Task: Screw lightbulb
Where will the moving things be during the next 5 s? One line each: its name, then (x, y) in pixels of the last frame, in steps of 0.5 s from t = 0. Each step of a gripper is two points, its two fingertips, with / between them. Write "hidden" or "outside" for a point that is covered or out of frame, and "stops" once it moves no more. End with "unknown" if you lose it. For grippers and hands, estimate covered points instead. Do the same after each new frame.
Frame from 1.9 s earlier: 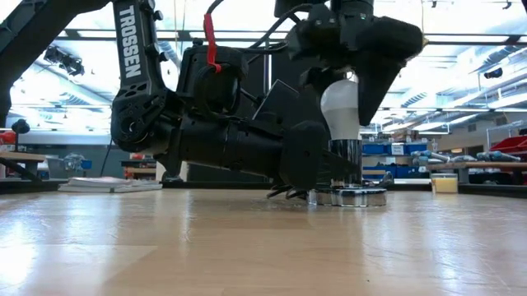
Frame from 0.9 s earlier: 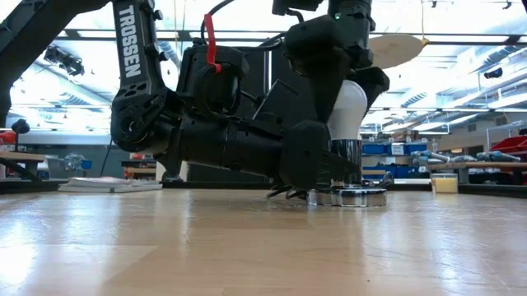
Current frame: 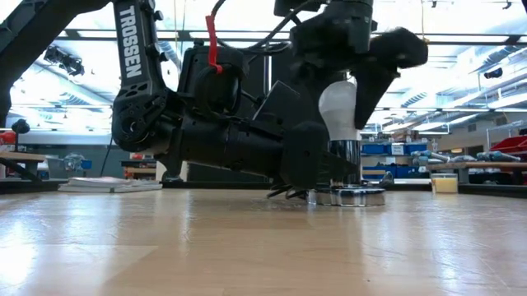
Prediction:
robot's right gripper: (358, 128)/(325, 129) (366, 128)/(326, 129) (336, 119)/(349, 132) (326, 122)/(356, 129) (329, 134)/(359, 142) (331, 138)/(354, 145) (345, 141)/(342, 144) (354, 146)/(317, 140) (366, 126)/(324, 124) (394, 100)/(364, 109) (389, 100)/(394, 112)

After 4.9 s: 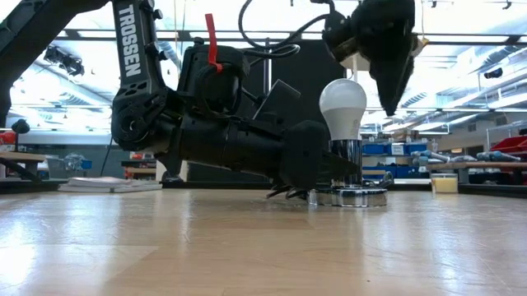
robot's right gripper: (387, 106)/(390, 115) (357, 103)/(370, 114) (345, 97)/(363, 113) (337, 102)/(357, 116) (332, 107)/(361, 120) (324, 117)/(354, 127) (319, 116)/(346, 124) (322, 100)/(347, 107) (323, 96)/(350, 104) (320, 112)/(347, 117) (337, 132)/(359, 132)

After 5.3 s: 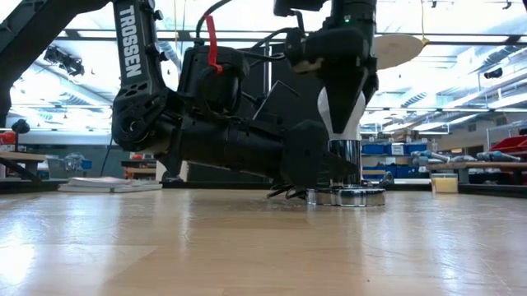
robot's right gripper: (339, 132)/(349, 134) (355, 133)/(330, 134) (367, 132)/(330, 133) (378, 105)/(350, 114) (367, 111)/(356, 118) (340, 118)/(356, 129) (321, 126)/(344, 136) (324, 121)/(350, 134) (322, 121)/(348, 135) (322, 121)/(341, 129) (329, 122)/(346, 127)

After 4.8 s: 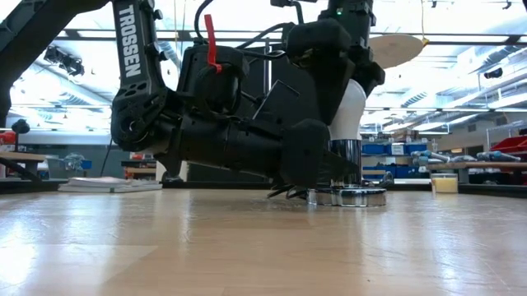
robot's right gripper: (328, 123)/(345, 127) (330, 122)/(342, 127) (349, 122)/(327, 125) (360, 127)/(324, 125) (366, 122)/(329, 117) (368, 88)/(342, 92) (409, 97)/(389, 99) (414, 123)/(404, 126) (399, 128)/(395, 137) (377, 103)/(380, 122) (347, 136)/(353, 143)

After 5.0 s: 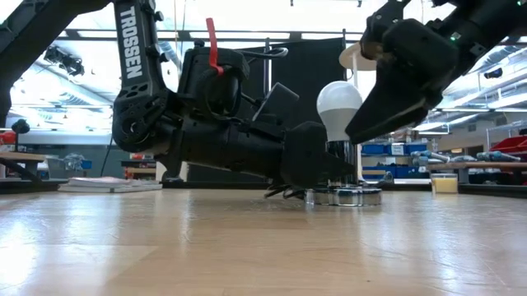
robot's right gripper: (347, 136)/(353, 143) (353, 138)/(363, 141) (356, 141)/(365, 141) (371, 138)/(376, 143) (352, 133)/(356, 133) (367, 144)/(370, 146) (365, 146)/(369, 143) (352, 127)/(354, 132) (373, 151)/(380, 148) (353, 132)/(356, 136) (335, 140)/(340, 142)

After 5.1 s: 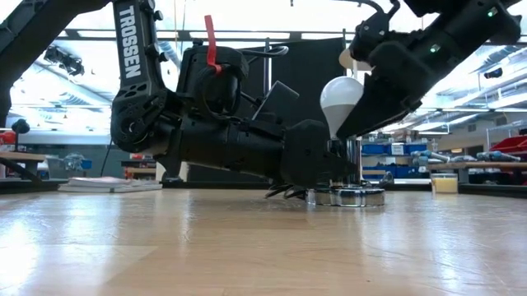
white light bulb: (343, 109) (341, 110) (339, 112) (337, 113) (327, 121) (322, 136) hidden hidden (327, 175) stops
robot's left gripper: (339, 171)/(352, 172) (340, 171)/(353, 172) (339, 171)/(352, 171) (340, 171)/(353, 172) (340, 171)/(353, 172) (340, 171)/(353, 171) (344, 171)/(358, 171) (339, 163)/(359, 169) (317, 142)/(339, 149) (303, 171)/(323, 173) (299, 181)/(317, 185)
robot's right gripper: (338, 137)/(342, 139) (375, 148)/(380, 148) (350, 132)/(353, 132) (363, 140)/(365, 140) (335, 123)/(343, 132) (333, 139)/(341, 146) (332, 112)/(337, 120) (357, 107)/(362, 115) (368, 101)/(371, 107) (369, 95)/(372, 101) (373, 99)/(376, 106)

